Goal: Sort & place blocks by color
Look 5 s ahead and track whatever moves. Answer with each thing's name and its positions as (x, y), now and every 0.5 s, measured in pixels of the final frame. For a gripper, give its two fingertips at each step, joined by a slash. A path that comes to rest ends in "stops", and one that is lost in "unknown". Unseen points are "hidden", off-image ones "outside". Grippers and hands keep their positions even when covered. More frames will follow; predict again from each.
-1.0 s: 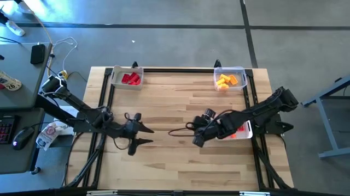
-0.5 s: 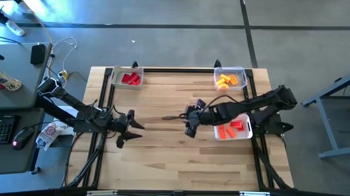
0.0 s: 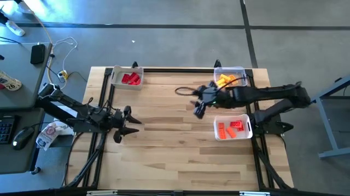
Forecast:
robot's left gripper: (142, 124)/(139, 131) (139, 119)/(137, 126) (139, 114)/(138, 121) stops
robot's right gripper: (189, 103)/(193, 96) (206, 100)/(209, 94) (219, 108)/(220, 101) (222, 115)/(221, 108) (220, 119)/(219, 112) stops

